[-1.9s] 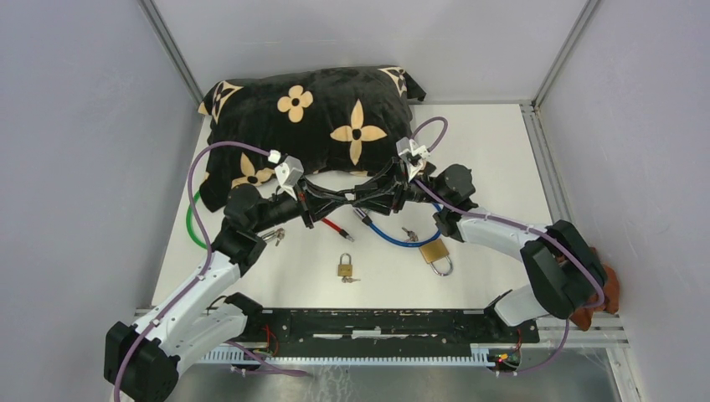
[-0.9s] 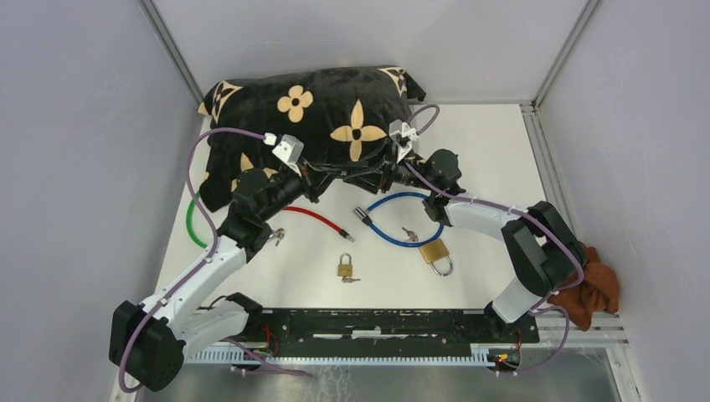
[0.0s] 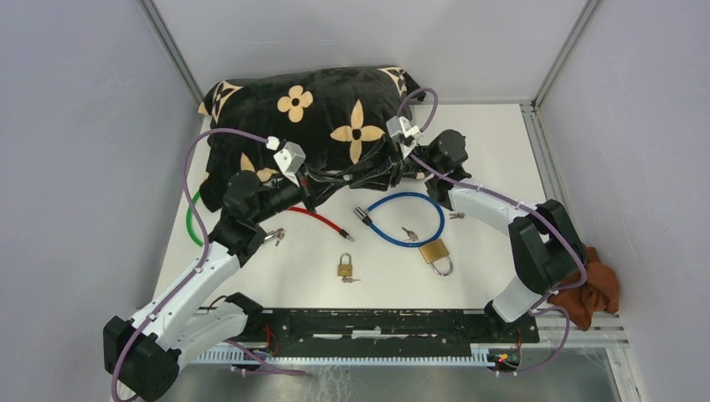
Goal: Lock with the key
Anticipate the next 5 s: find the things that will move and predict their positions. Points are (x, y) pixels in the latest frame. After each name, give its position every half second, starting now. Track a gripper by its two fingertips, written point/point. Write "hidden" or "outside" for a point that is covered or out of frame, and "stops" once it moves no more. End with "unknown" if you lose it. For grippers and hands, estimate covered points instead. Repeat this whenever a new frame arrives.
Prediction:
black padlock: (357, 175) (356, 172) (355, 166) (357, 159) (360, 165) (363, 170) (360, 183) (358, 206) (355, 214) (351, 217) (337, 200)
black-headed key: hidden hidden hidden hidden hidden hidden hidden (375, 205) (372, 213) (370, 217) (389, 213)
robot's left gripper: (351, 184)/(351, 184) (349, 185)/(349, 185) (347, 169)/(347, 169) (349, 161)/(349, 161) (353, 171)/(353, 171) (359, 175)/(359, 175) (353, 187)/(353, 187) (345, 214)/(345, 214) (343, 219)/(343, 219) (340, 217)/(340, 217) (327, 204)/(327, 204)
robot's right gripper: (347, 185)/(344, 174) (346, 187)/(344, 177) (341, 174)/(340, 163) (342, 168)/(342, 156) (344, 178)/(345, 164) (347, 182)/(349, 166) (347, 195)/(346, 176) (366, 218)/(362, 180) (375, 219)/(372, 200) (368, 217)/(368, 217) (402, 210)/(402, 210)

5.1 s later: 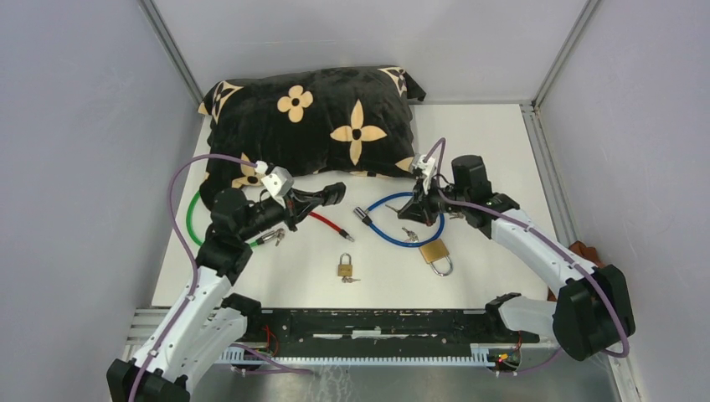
black-headed key: (396, 211) (389, 270) stops
small brass padlock: (345, 267) (345, 267) (345, 267) (345, 267) hidden hidden hidden hidden (353, 260) (347, 237) (343, 235)
robot's left gripper: (322, 196)/(322, 196) (328, 195)/(328, 195) (328, 184)/(332, 211) (283, 161)/(313, 178) (275, 178)/(304, 187) (278, 176)/(306, 186) (282, 177)/(308, 188) (283, 178)/(309, 188) (319, 214)/(331, 221) (335, 237)/(340, 242) (338, 234)/(339, 235)
robot's right gripper: (399, 214)/(399, 214) (393, 273)/(393, 273) (395, 263)/(402, 256) (355, 253)/(368, 238) (336, 271)/(355, 251) (348, 276)/(362, 259) (349, 274)/(358, 256) (352, 269)/(356, 259) (363, 263)/(366, 251) (353, 241)/(356, 229) (349, 241)/(351, 228)

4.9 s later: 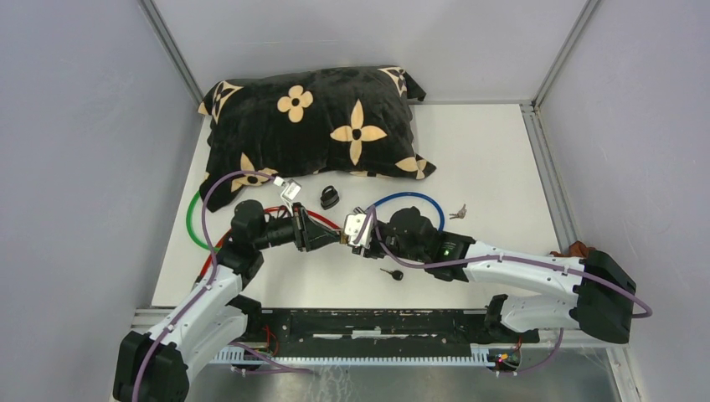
small brass padlock: (343, 237) (342, 223) (342, 218) (342, 218) (342, 219) (344, 221) (345, 222) (345, 219) (343, 213) (343, 208) (342, 217)
robot's left gripper: (337, 234)/(340, 236) (338, 227)/(338, 227) (337, 221)/(337, 221) (336, 220)/(336, 220) (336, 222)/(336, 222) (335, 221)/(336, 229) (334, 222)/(336, 227) (336, 220)/(336, 220) (339, 215)/(339, 215) (340, 209)/(340, 209) (335, 217)/(335, 217)
robot's right gripper: (349, 241)/(352, 228) (350, 249)/(357, 213) (349, 248)/(350, 218) (342, 241)/(342, 215) (339, 222)/(339, 221) (342, 222)/(342, 220) (344, 223)/(344, 222) (342, 221)/(342, 220) (340, 215)/(340, 214) (340, 212)/(340, 206) (365, 231)/(365, 206)

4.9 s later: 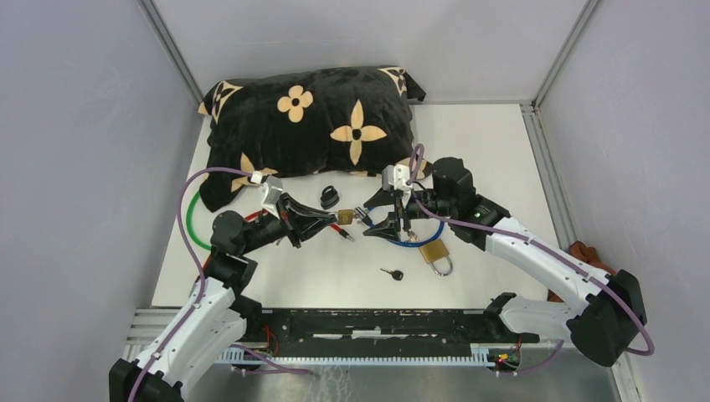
small brass padlock: (342, 217) (343, 221) (340, 220) (344, 233) (361, 273) (364, 287) stops
small silver keys on a ring: (359, 218) (359, 221) (364, 224) (386, 245) (415, 277) (425, 279) stops
red cable lock: (275, 224) (275, 224) (275, 224) (275, 224) (275, 224) (275, 224) (275, 224) (275, 224) (283, 227) (292, 230) (300, 231)
robot's left gripper: (335, 215)/(335, 215) (336, 220)/(336, 220) (336, 220)/(336, 220) (333, 220)/(333, 220) (366, 273)/(366, 273) (354, 269)/(367, 276) (292, 183)/(315, 184) (242, 183)/(267, 174) (257, 181)/(284, 192) (285, 222)/(293, 249) (288, 227)/(289, 229)
robot's right gripper: (364, 231)/(364, 206) (359, 226)/(359, 208) (354, 223)/(354, 223) (392, 248)/(392, 248) (410, 277)/(410, 277) (425, 271)/(433, 265) (355, 227)/(366, 213) (328, 232)/(337, 218) (343, 235)/(343, 235) (347, 227)/(347, 227) (352, 232)/(352, 232)

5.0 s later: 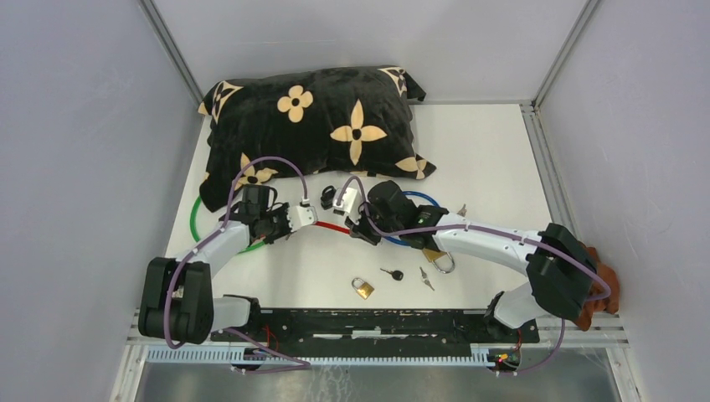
red cable lock: (300, 230) (308, 230) (309, 229) (327, 207) (345, 193) (352, 190) (349, 187) (331, 184) (319, 184) (321, 193) (324, 203)
green cable lock: (231, 225) (234, 223) (237, 224) (258, 236) (266, 241) stops
robot's left gripper: (289, 226)/(289, 228) (289, 219)/(289, 221) (292, 217)/(293, 220) (300, 201)/(315, 228) (296, 199)/(315, 227) (313, 220)/(319, 233) (300, 203)/(302, 205) (273, 182)/(276, 184) (274, 184)/(276, 187) stops
robot's right gripper: (352, 233)/(353, 230) (335, 233)/(343, 214) (343, 231)/(343, 230) (366, 204)/(367, 202) (389, 173)/(390, 171) (390, 167)/(391, 165) (376, 199)/(381, 177) (350, 223)/(355, 186) (350, 217)/(356, 181) (358, 194)/(365, 158) (344, 194)/(348, 167)

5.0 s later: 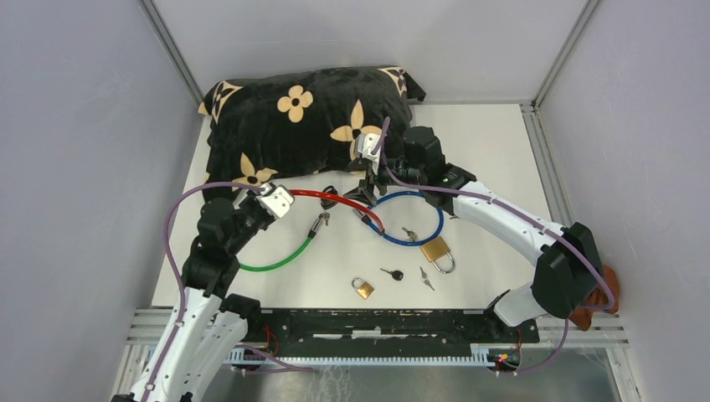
red cable lock: (324, 203) (324, 203) (327, 198) (340, 183) (351, 172) (345, 186) (340, 200) (341, 207) (340, 205) (337, 195) (336, 190)
robot's left gripper: (277, 187)/(279, 189) (277, 188)/(279, 190) (279, 189)/(281, 191) (305, 209)/(315, 230) (313, 213)/(320, 241) (331, 225)/(332, 227) (320, 217)/(321, 217) (315, 220)/(317, 220) (314, 218)/(316, 219) (318, 223)/(319, 224) (319, 226)/(321, 228)
robot's right gripper: (345, 194)/(349, 166) (371, 207)/(373, 167) (354, 200)/(355, 198) (369, 165)/(370, 162) (379, 140)/(380, 136) (380, 148)/(380, 145) (364, 199)/(365, 195) (367, 221)/(371, 212) (378, 246)/(383, 235) (369, 241)/(377, 227) (364, 193)/(379, 173)

